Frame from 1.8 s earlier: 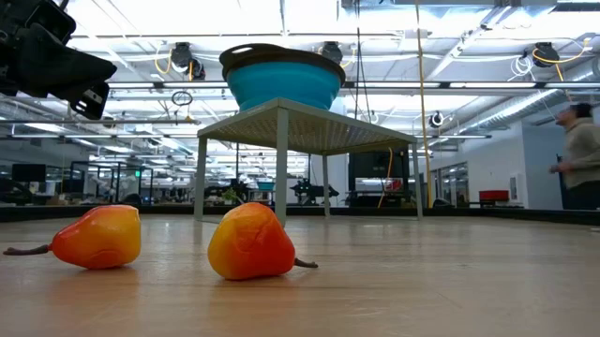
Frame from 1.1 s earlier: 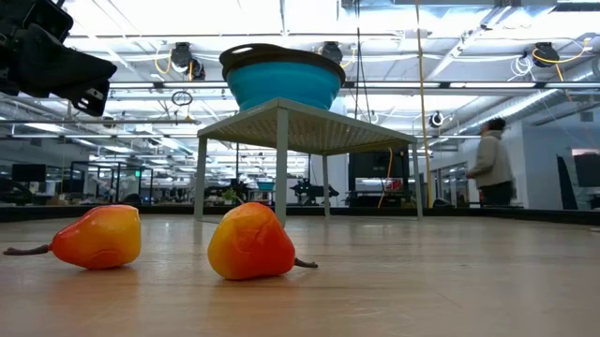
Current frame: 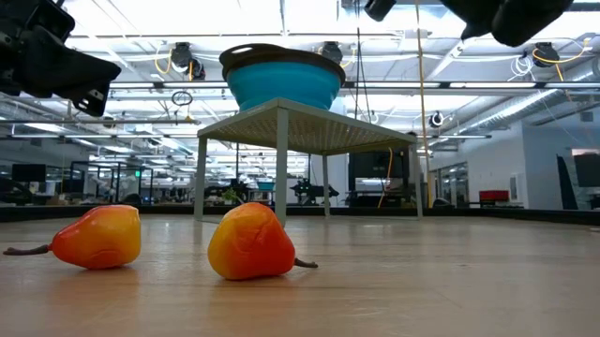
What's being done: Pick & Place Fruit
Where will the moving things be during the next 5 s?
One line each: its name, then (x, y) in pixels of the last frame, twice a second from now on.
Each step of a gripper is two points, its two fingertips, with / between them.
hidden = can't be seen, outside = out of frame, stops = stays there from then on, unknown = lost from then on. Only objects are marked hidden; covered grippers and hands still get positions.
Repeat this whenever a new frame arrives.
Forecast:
robot's left gripper: (116, 72)/(114, 70) (119, 73)/(116, 71) (119, 73)/(116, 71) (119, 73)/(116, 71) (124, 75)/(122, 73) (127, 76)/(125, 74) stops
robot's right gripper: outside outside outside outside outside outside outside (297, 11)/(299, 27) (305, 41)/(309, 56) (303, 63)/(307, 75) (299, 73)/(304, 85)

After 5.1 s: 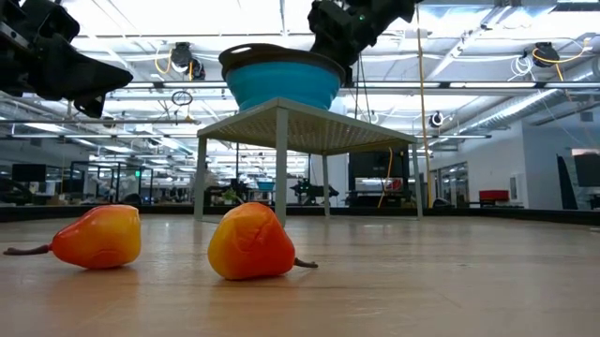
robot's left gripper: (130, 78)/(128, 76) (130, 78)/(128, 76) (130, 78)/(128, 76) (130, 78)/(128, 76) (130, 78)/(128, 76) (130, 78)/(128, 76) (130, 78)/(128, 76) (130, 77)/(128, 75) (130, 76)/(128, 74) (137, 69)/(135, 67) (140, 61)/(139, 59)
robot's right gripper: (300, 74)/(304, 86) (299, 72)/(304, 86) (299, 51)/(305, 68) (321, 6)/(325, 23) outside outside outside outside outside outside outside

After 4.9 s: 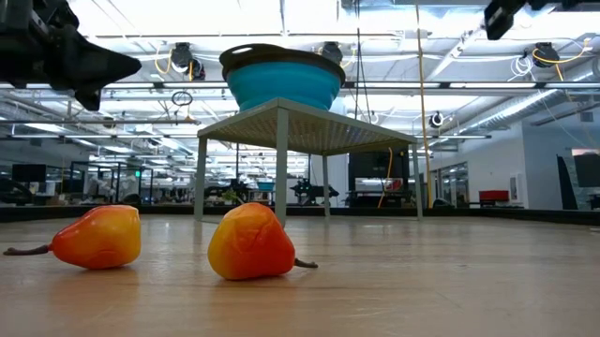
robot's left gripper: (139, 64)/(138, 62) (149, 50)/(148, 48) (180, 20)/(180, 19) outside outside outside outside outside outside (115, 39)/(115, 38) (119, 41)/(120, 38)
robot's right gripper: outside (481, 5)/(481, 5) (487, 19)/(487, 19) (490, 31)/(490, 31) (491, 33)/(491, 33) (491, 33)/(491, 33) (491, 33)/(491, 33) (491, 33)/(491, 33) (491, 33)/(491, 33) (492, 32)/(492, 32) (496, 28)/(496, 28)

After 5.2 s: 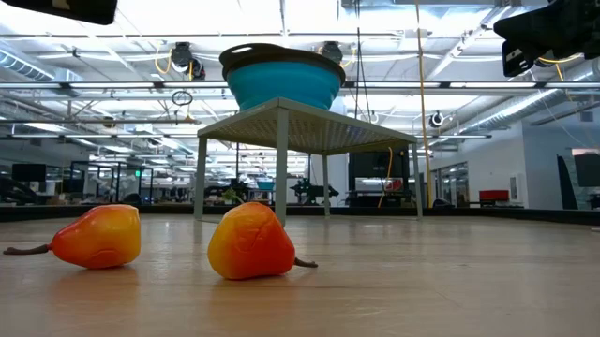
red-yellow pear: (97, 238) (97, 238) (97, 238) (97, 238) (97, 238) (97, 238) (101, 237) (105, 236) (114, 206) (148, 61) hidden
robot's left gripper: (125, 43)/(126, 40) (158, 76)/(171, 52) (161, 131)/(198, 88) (139, 169)/(143, 146) (144, 214)/(127, 204) (149, 232)/(139, 234) (143, 257)/(126, 274) (142, 259)/(133, 268) (139, 256)/(137, 262) (160, 117)/(161, 95) outside
robot's right gripper: (496, 29)/(496, 29) (490, 48)/(490, 48) (485, 59)/(485, 59) stops

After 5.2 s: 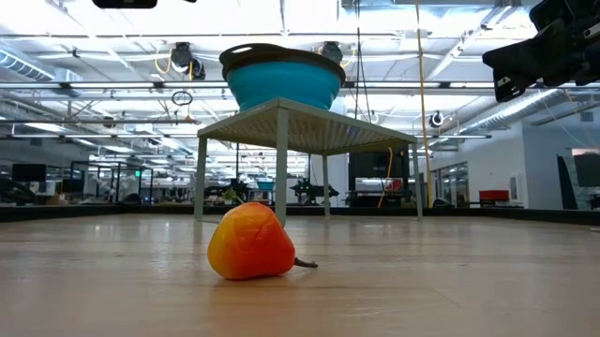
robot's left gripper: (199, 1)/outside outside outside (292, 10)/(297, 13) (295, 25)/(301, 27) (282, 46)/(288, 45) (278, 61)/(284, 58) (276, 70)/(282, 66) (272, 77)/(278, 73) (273, 91)/(279, 88) (271, 93)/(279, 89)

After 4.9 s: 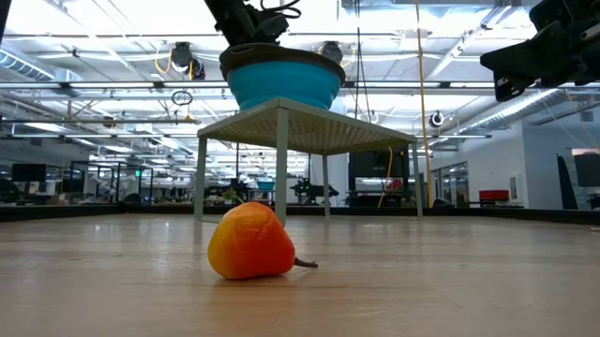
robot's left gripper: (271, 92)/(279, 88) (269, 93)/(280, 88) (270, 62)/(281, 52) (288, 10)/outside outside outside outside outside outside (258, 57)/outside (250, 184)/(265, 164)

